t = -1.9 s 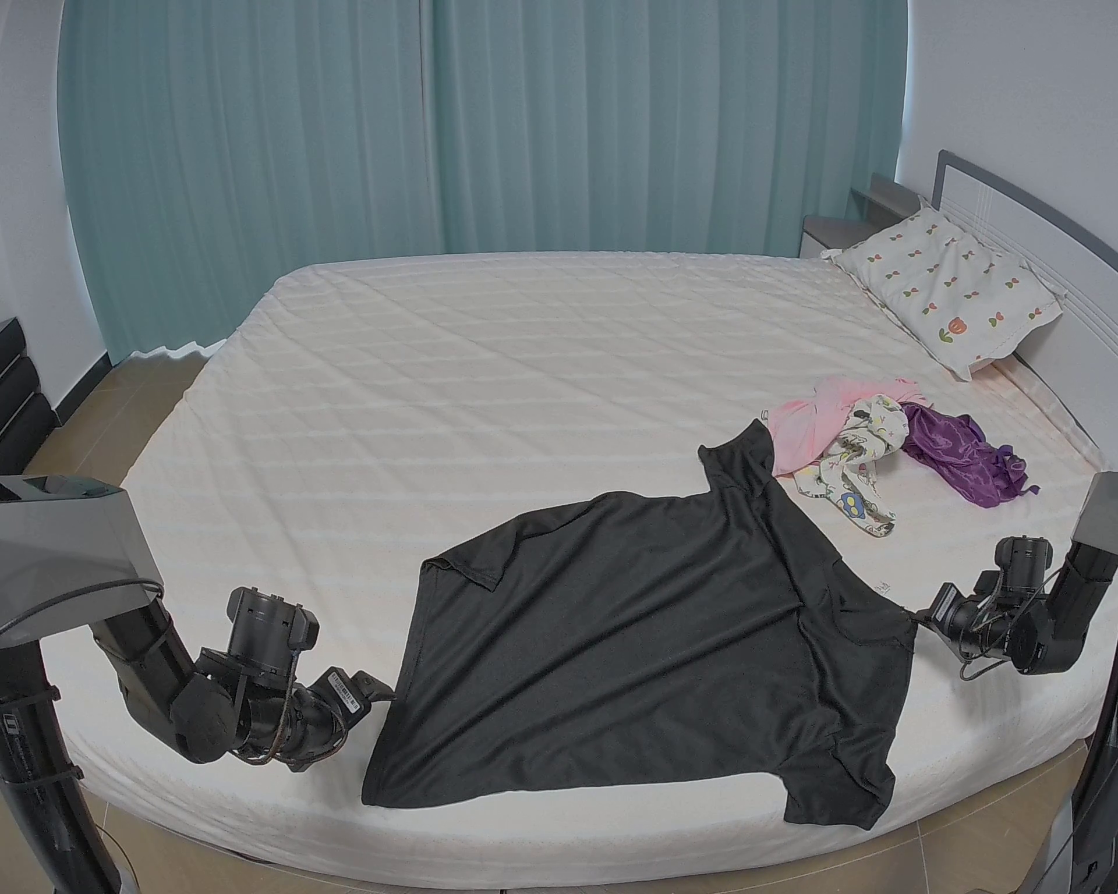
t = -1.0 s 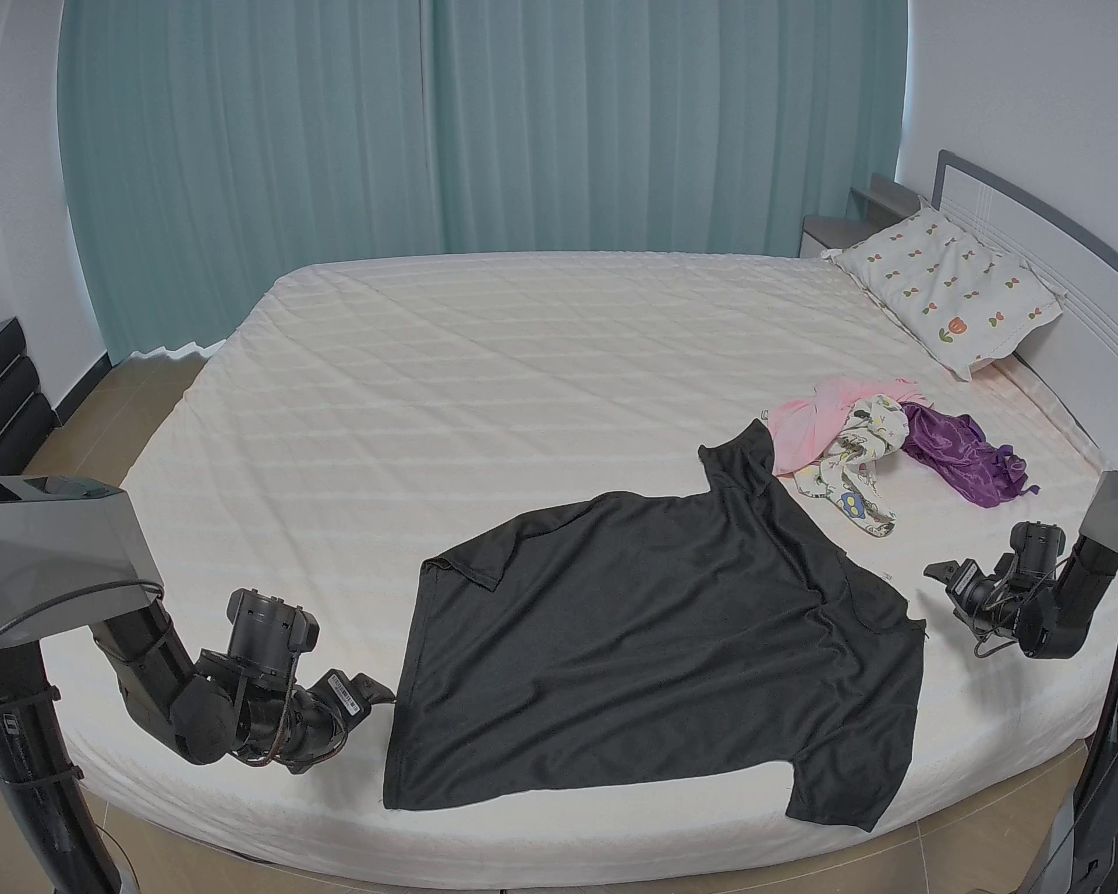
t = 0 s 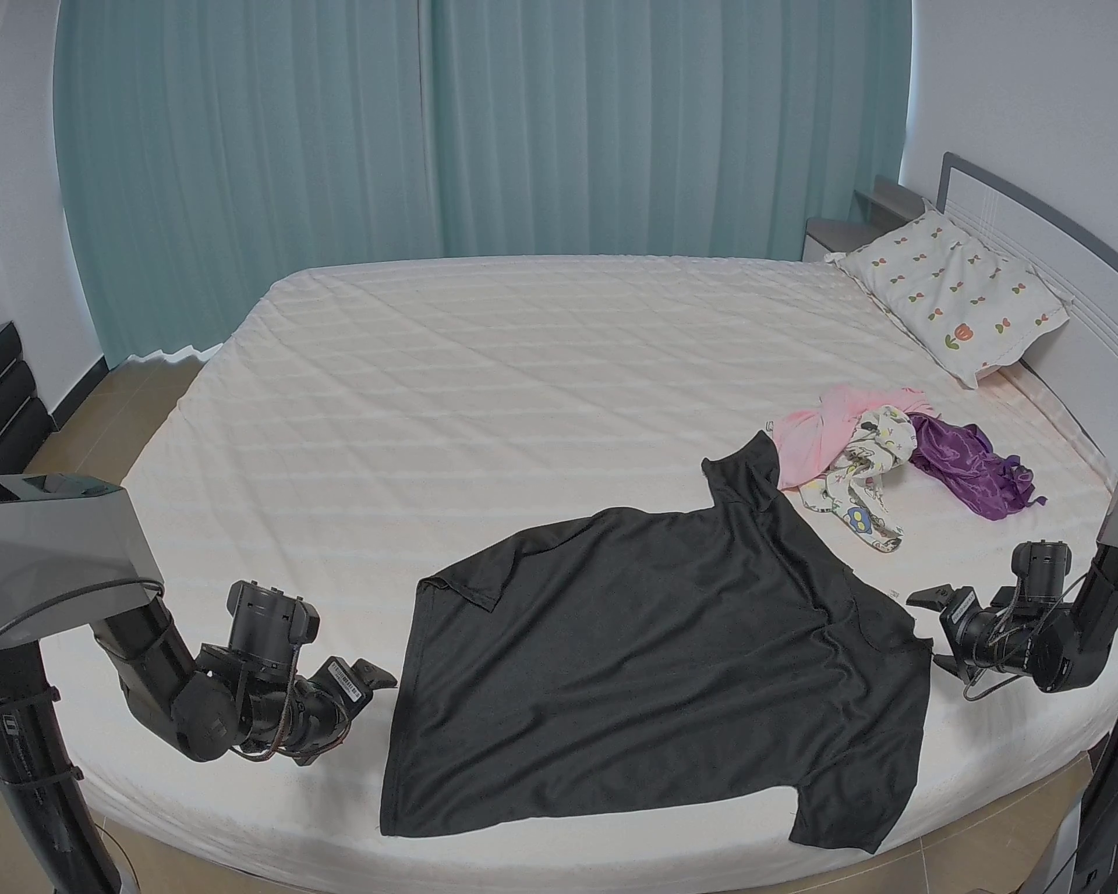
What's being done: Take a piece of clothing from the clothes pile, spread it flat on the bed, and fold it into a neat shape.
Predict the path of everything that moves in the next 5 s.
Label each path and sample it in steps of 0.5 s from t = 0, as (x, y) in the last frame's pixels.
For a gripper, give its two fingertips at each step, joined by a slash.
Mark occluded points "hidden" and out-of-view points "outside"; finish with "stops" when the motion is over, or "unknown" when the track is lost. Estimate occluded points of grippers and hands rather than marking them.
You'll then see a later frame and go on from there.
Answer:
black T-shirt: (674, 660) (650, 666) (627, 671) (627, 704) (629, 721) (628, 721) (627, 721) (618, 716) (613, 709) stops
robot's left gripper: (339, 738)/(392, 682) (343, 734)/(395, 677) (343, 723)/(390, 660) (342, 717)/(388, 654) (361, 667)/(408, 603) (396, 660)/(447, 602) (415, 624)/(418, 621) (373, 566)/(376, 563) (355, 545)/(357, 542) (339, 544)/(342, 541) (313, 574)/(356, 523)
robot's right gripper: (911, 599)/(936, 656) (905, 602)/(931, 658) (902, 603)/(929, 658) (897, 605)/(924, 661) stops

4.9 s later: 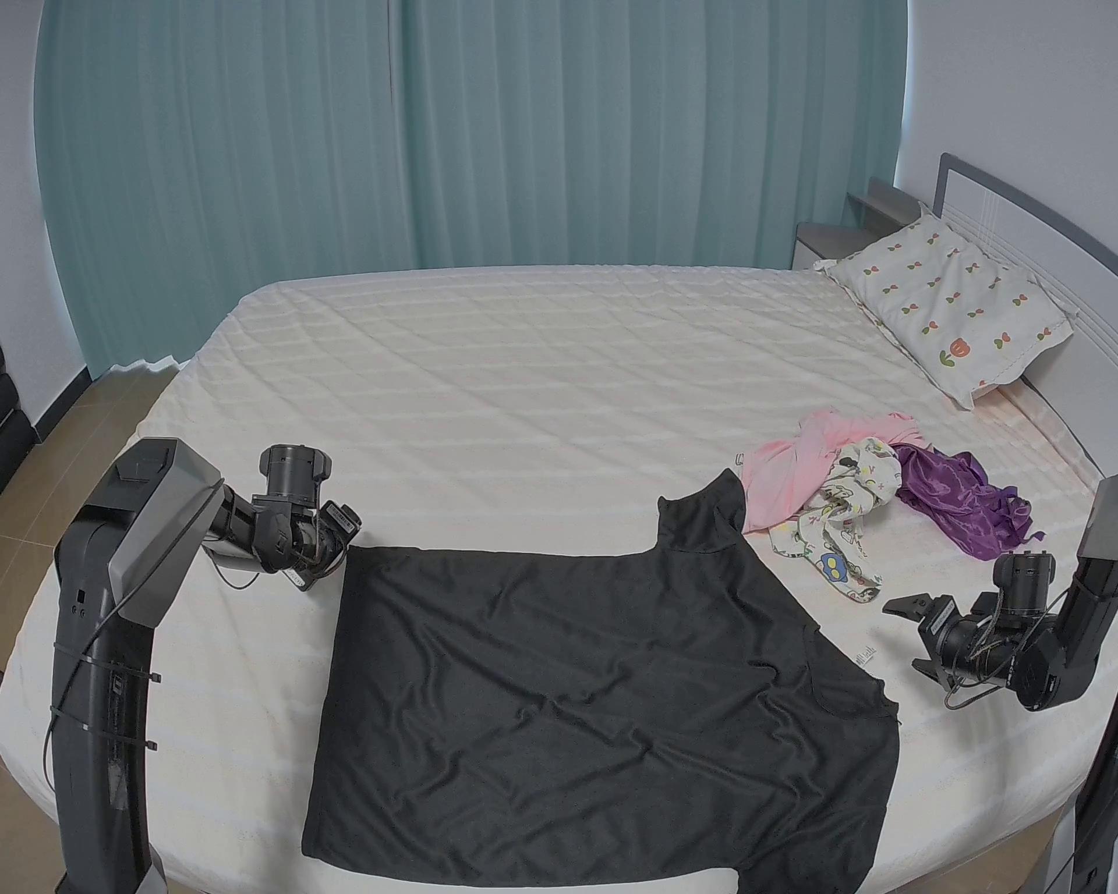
black T-shirt: (608, 707) (608, 707) (603, 660) (600, 634) (599, 618) (590, 622) (589, 622) (589, 622) (591, 624) (592, 636) (592, 644)
robot's left gripper: (317, 571)/(356, 526) (309, 623)/(351, 565) (307, 716)/(351, 655) (313, 740)/(367, 688) (335, 745)/(364, 724) (309, 750)/(313, 747) (303, 750)/(307, 747) (309, 748)/(312, 746) (309, 748)/(312, 746) (301, 773)/(305, 771) (289, 802)/(303, 798)
robot's right gripper: (889, 606)/(916, 660) (889, 607)/(916, 661) (890, 609)/(917, 662) (885, 612)/(913, 665) (874, 624)/(905, 674) (850, 671)/(891, 708) (803, 720)/(852, 738) (775, 777)/(828, 773) (802, 787)/(806, 786) (822, 801)/(825, 801) (826, 815)/(832, 813)

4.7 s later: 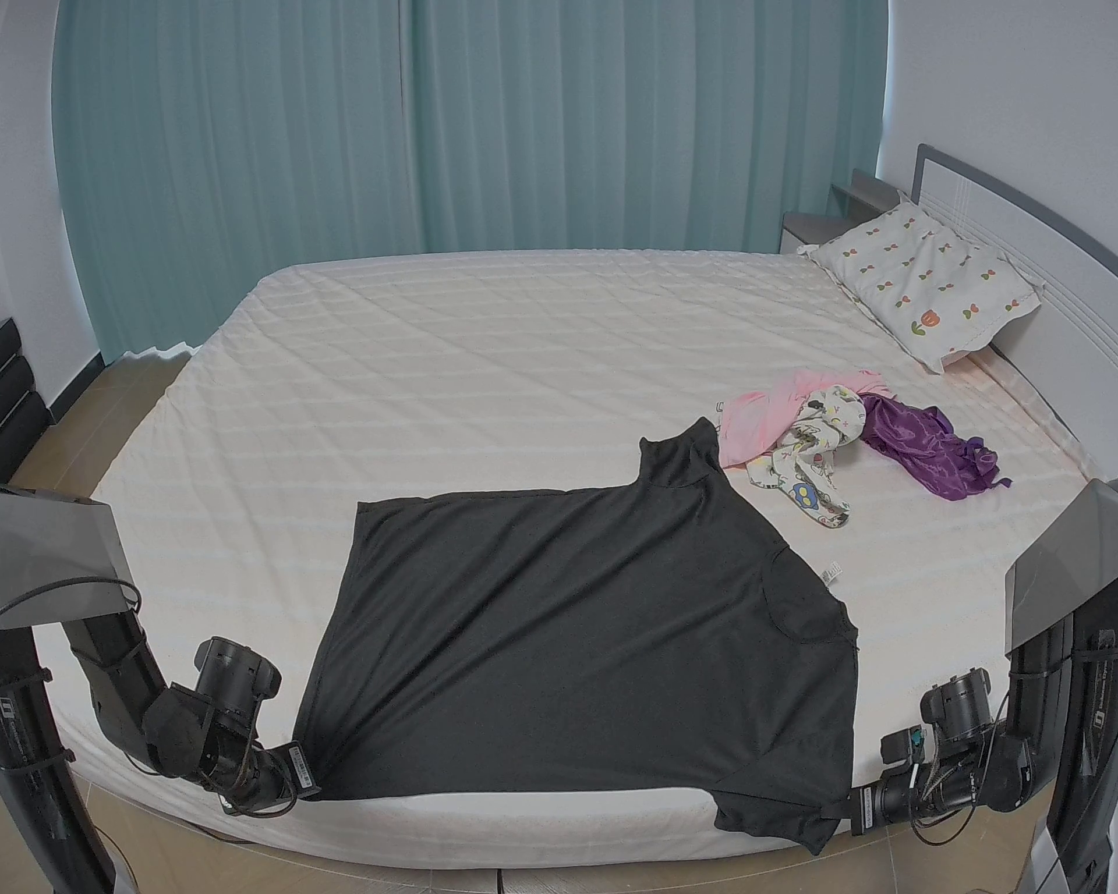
black T-shirt: (592, 643) (592, 644) (592, 646) (592, 660) (594, 690) (596, 709) stops
robot's left gripper: (296, 793)/(300, 792) (263, 806)/(328, 789) (252, 760)/(315, 724) (261, 722)/(312, 669) (268, 718)/(315, 660) (272, 725)/(320, 669) (295, 734)/(347, 680) stops
robot's right gripper: (825, 811)/(828, 810) (812, 813)/(854, 799) (867, 716)/(912, 724) (870, 603)/(900, 650) (818, 587)/(851, 630) (805, 595)/(840, 637) (816, 603)/(854, 643) (828, 626)/(830, 628) (798, 631)/(801, 632) (754, 666)/(760, 668) (731, 648)/(786, 667)

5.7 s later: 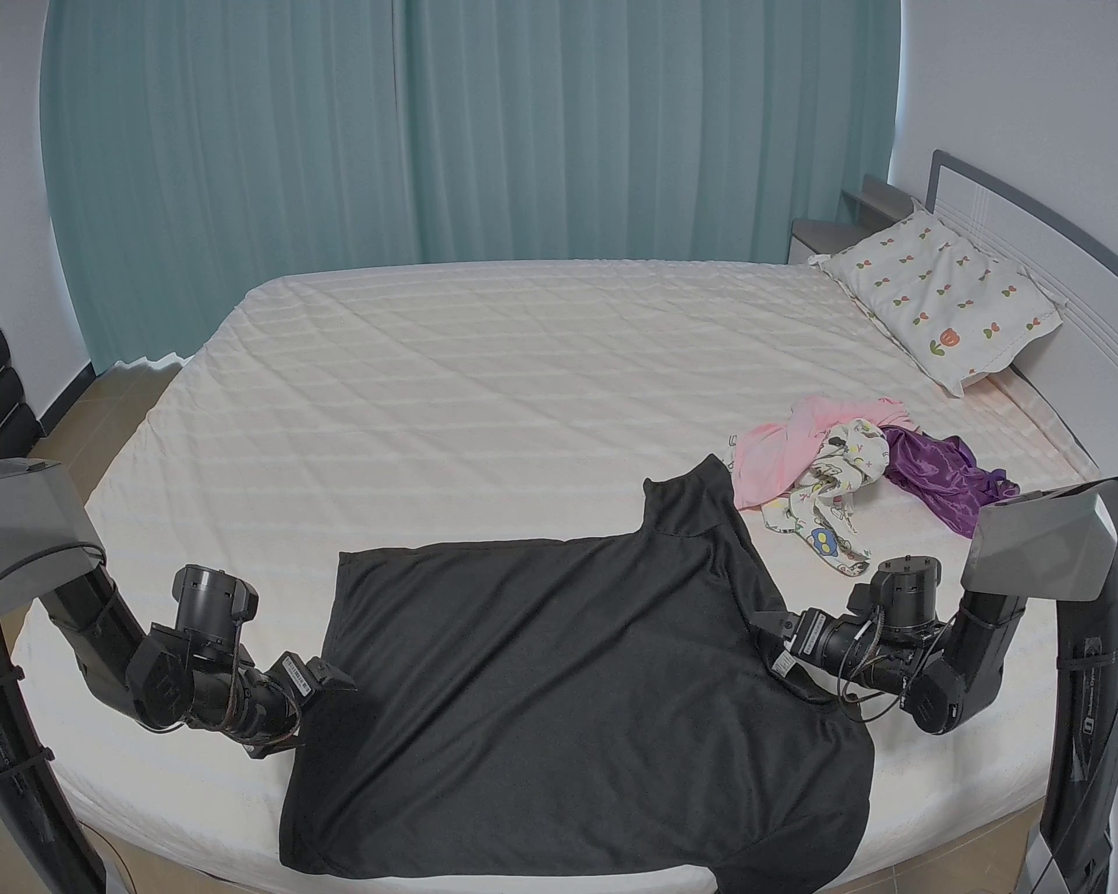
robot's right gripper: (756, 616)/(805, 642) (770, 612)/(782, 622) (796, 598)/(798, 599) (801, 578)/(804, 579) (795, 571)/(844, 591) (801, 613)/(844, 630) (828, 640)/(831, 641) (847, 639)/(851, 640) (844, 585)/(881, 614) (818, 571)/(858, 599) (781, 538)/(827, 566)

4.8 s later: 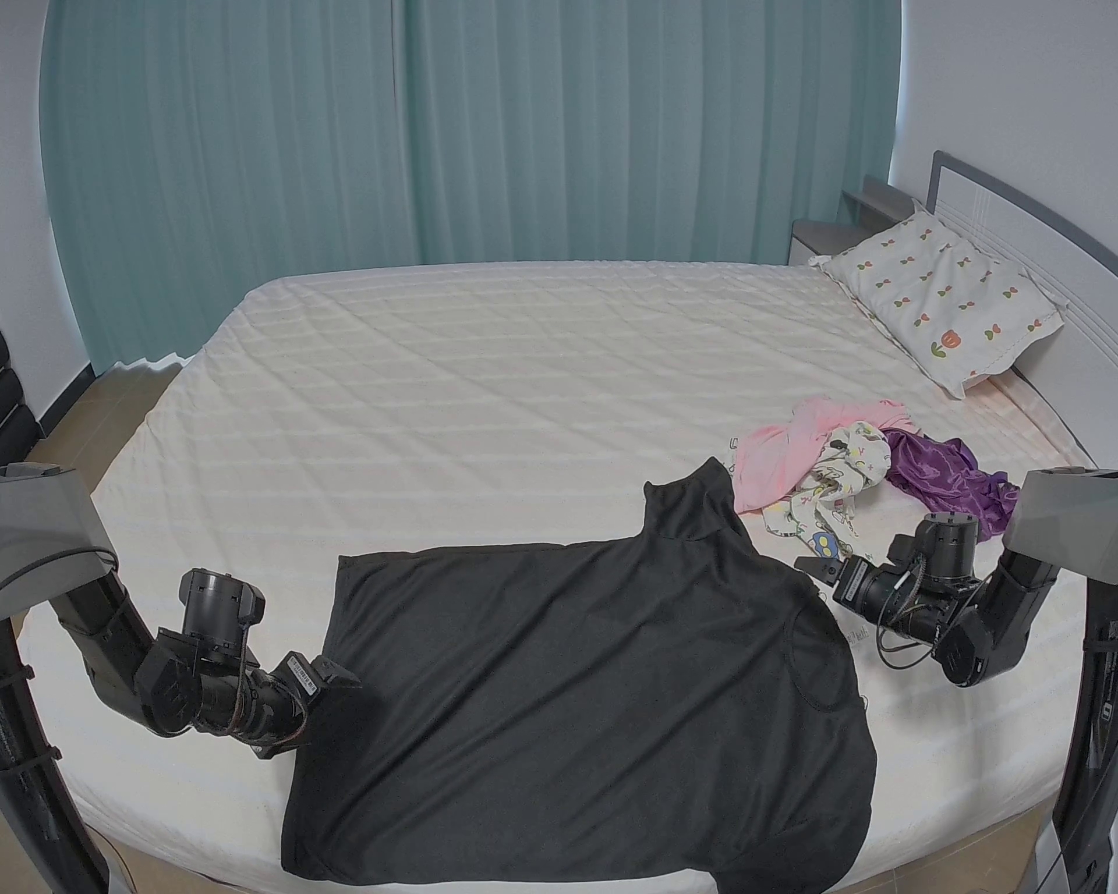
black T-shirt: (599, 711) (601, 735) (601, 735) (601, 735) (601, 735) (601, 735) (601, 735) (593, 730) (590, 729) (590, 730) (589, 697)
robot's left gripper: (306, 738)/(356, 683) (307, 736)/(355, 681) (305, 739)/(353, 683) (305, 739)/(352, 683) (295, 650)/(335, 585) (316, 599)/(359, 544) (338, 580)/(359, 555) (318, 548)/(321, 545) (307, 557)/(330, 529) (286, 603)/(325, 545) (286, 711)/(327, 644)
robot's right gripper: (799, 561)/(843, 589) (752, 515)/(800, 543) (740, 553)/(756, 559) (746, 569)/(764, 575) (742, 544)/(793, 566) (750, 536)/(800, 563) (756, 540)/(804, 570) (765, 538)/(812, 568) (774, 530)/(819, 564) (804, 537)/(847, 577) (838, 604)/(872, 650)

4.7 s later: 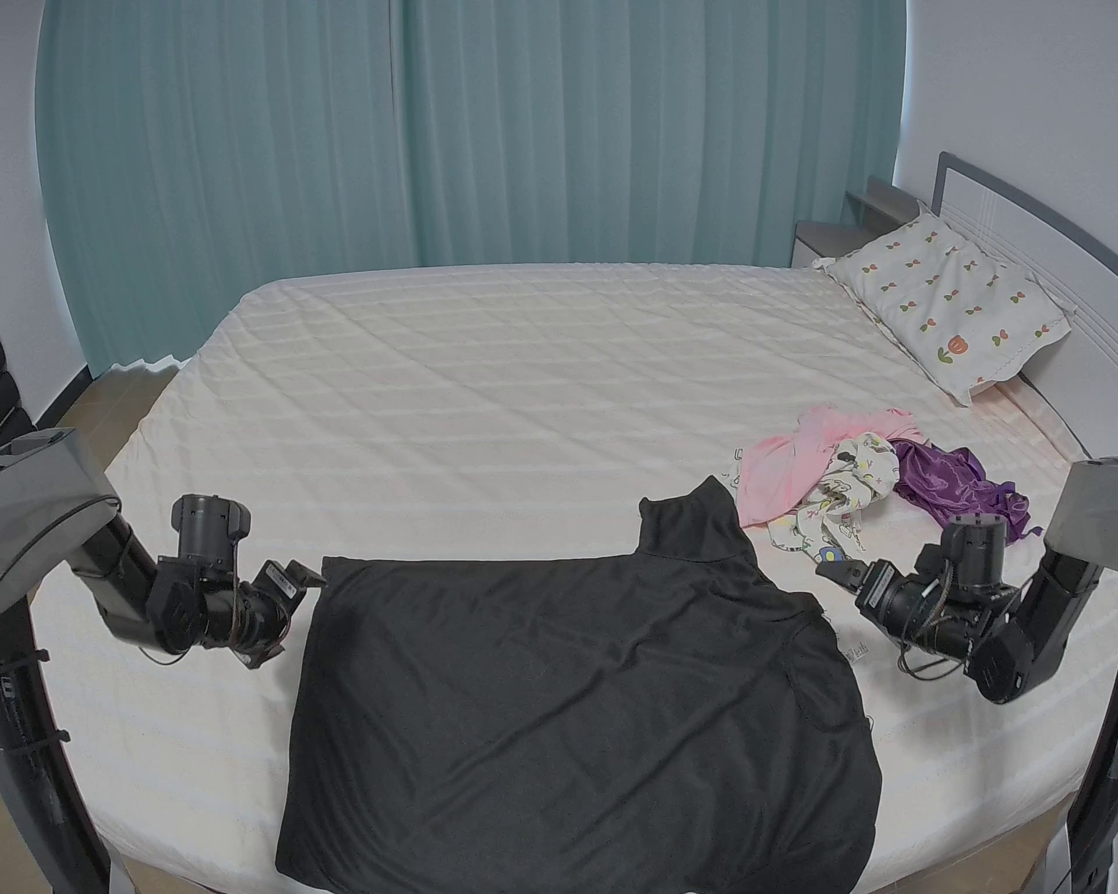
black T-shirt: (590, 730) (588, 675) (586, 634) (585, 622) (585, 622) (584, 622) (583, 622) (583, 622) (581, 615) stops
robot's left gripper: (282, 645)/(323, 583) (301, 745)/(343, 677) (302, 746)/(344, 682) (300, 762)/(348, 707) (307, 758)/(353, 713) (315, 758)/(318, 755) (316, 748)/(318, 745) stops
robot's right gripper: (820, 566)/(862, 607) (827, 647)/(862, 693) (819, 670)/(856, 714) (815, 680)/(853, 723) (814, 682)/(853, 725) (811, 687)/(852, 728) (808, 668)/(854, 698) (818, 661)/(834, 672) (817, 617)/(819, 618) (789, 582)/(819, 599) (823, 605)/(864, 639)

